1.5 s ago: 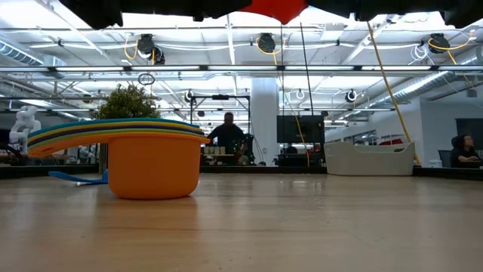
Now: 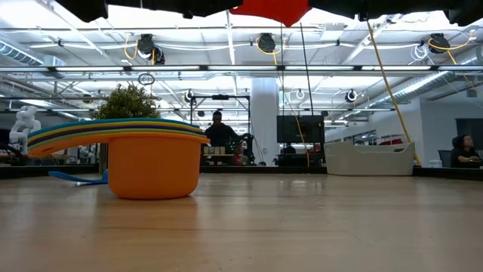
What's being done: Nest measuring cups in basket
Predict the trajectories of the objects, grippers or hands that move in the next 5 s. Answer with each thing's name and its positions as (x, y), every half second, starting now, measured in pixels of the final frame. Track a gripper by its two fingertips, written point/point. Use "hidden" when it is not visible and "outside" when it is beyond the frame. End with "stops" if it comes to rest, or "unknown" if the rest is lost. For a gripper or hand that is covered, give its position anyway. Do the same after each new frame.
red measuring cup: (264, 5) hidden hidden hidden hidden hidden (146, 0) (149, 12) (148, 31) (146, 49) (144, 67)
robot's left gripper: (240, 1)/(242, 2) (240, 5)/(240, 5) outside outside outside outside outside outside outside (90, 18)/(89, 19) (89, 23)/(88, 24)
robot's right gripper: outside outside (315, 18)/(317, 25) (333, 15)/(332, 37) (327, 7)/(325, 36) (327, 13)/(326, 41) (336, 11)/(337, 39) outside/(324, 22) stops

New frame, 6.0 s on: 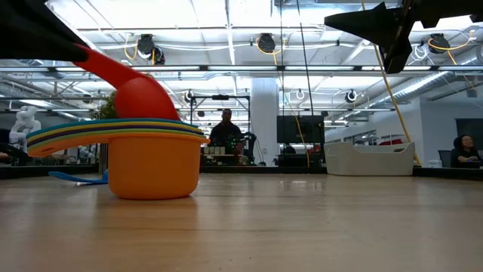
red measuring cup: (136, 94) (138, 96) (141, 91) (145, 85) (148, 88) (150, 96) (146, 114) (137, 131) stops
robot's left gripper: (89, 53)/(86, 56) (88, 56)/(82, 62) (86, 57)/(85, 58) (93, 46)/(92, 47) (98, 51)/(96, 54) (100, 59)/(94, 66) (99, 68)/(75, 86) (83, 99)/(47, 111) (108, 62)/(93, 56) (93, 101)/(83, 104) (68, 139)/(39, 148)
robot's right gripper: outside/(327, 21) outside/(327, 21) outside/(327, 20) outside/(326, 21) outside/(326, 21) outside/(326, 20) outside/(326, 20) outside/(326, 19) (322, 16)/(321, 34) (326, 12)/(321, 29) (325, 26)/(321, 37)

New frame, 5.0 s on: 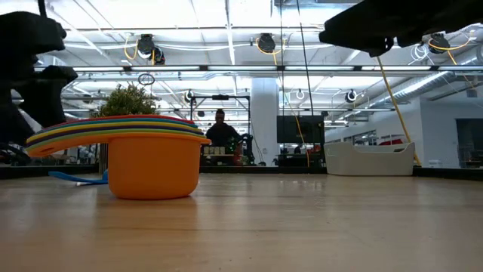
blue measuring cup: (104, 177) (105, 177) (105, 177) (108, 176) hidden (158, 100) (171, 72) (190, 36) (212, 7) (220, 0) hidden
robot's left gripper: (68, 139)/(39, 148) (64, 171)/(36, 187) (75, 170)/(52, 186) (68, 178)/(66, 179) (107, 140)/(107, 140) (130, 96)/(130, 96) (149, 47)/(149, 47) (165, 13)/(165, 12) outside outside outside
robot's right gripper: (325, 26)/(321, 37) (318, 36)/(313, 44) (314, 36)/(310, 45) (314, 37)/(310, 46) (314, 37)/(310, 46) (311, 38)/(307, 40) (311, 39)/(305, 34) (306, 21)/(303, 11) outside outside outside

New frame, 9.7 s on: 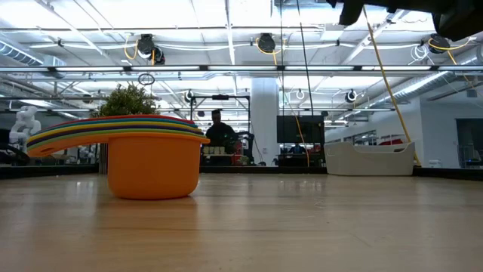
blue measuring cup: hidden hidden hidden hidden hidden hidden (161, 2) (114, 28) (113, 69) (119, 94) (121, 102)
robot's left gripper: outside outside outside outside outside outside outside outside (47, 26)/(47, 26) (71, 54)/(70, 57) (90, 60)/(73, 86)
robot's right gripper: outside outside outside outside outside outside outside outside/(273, 5) outside/(273, 8) (274, 8)/(274, 20) (274, 9)/(274, 20)

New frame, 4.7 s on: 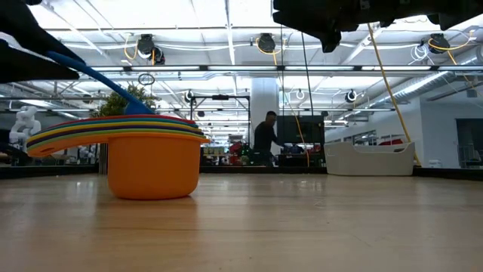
red measuring cup: (137, 131) (137, 131) (103, 136) (69, 140) (49, 142) (49, 142) (52, 146) (56, 150) (75, 156) (149, 162) (175, 162)
blue measuring cup: (121, 102) (121, 102) (92, 90) (63, 77) (50, 63) (62, 47) hidden hidden hidden (84, 26) (86, 24)
stack of nested measuring cups with orange outer cup: (140, 155) (140, 155) (132, 157) (124, 159) (119, 160) (119, 160) (124, 161) (130, 161) (148, 161) (211, 160) (236, 159)
robot's left gripper: (80, 64)/(75, 73) (76, 64)/(53, 95) (41, 98)/(36, 103) (52, 102)/(52, 103) (62, 51)/(61, 52) (44, 64)/(44, 64) (65, 62)/(65, 62) (63, 64)/(63, 64) (59, 58)/(59, 58) stops
robot's right gripper: (274, 7)/(274, 18) (274, 10)/(274, 21) (274, 10)/(274, 21) (273, 8)/(274, 19) outside outside/(113, 23) (105, 20)/(140, 52) outside (67, 86)/(86, 98) (156, 151)/(164, 153) (199, 145)/(205, 146)

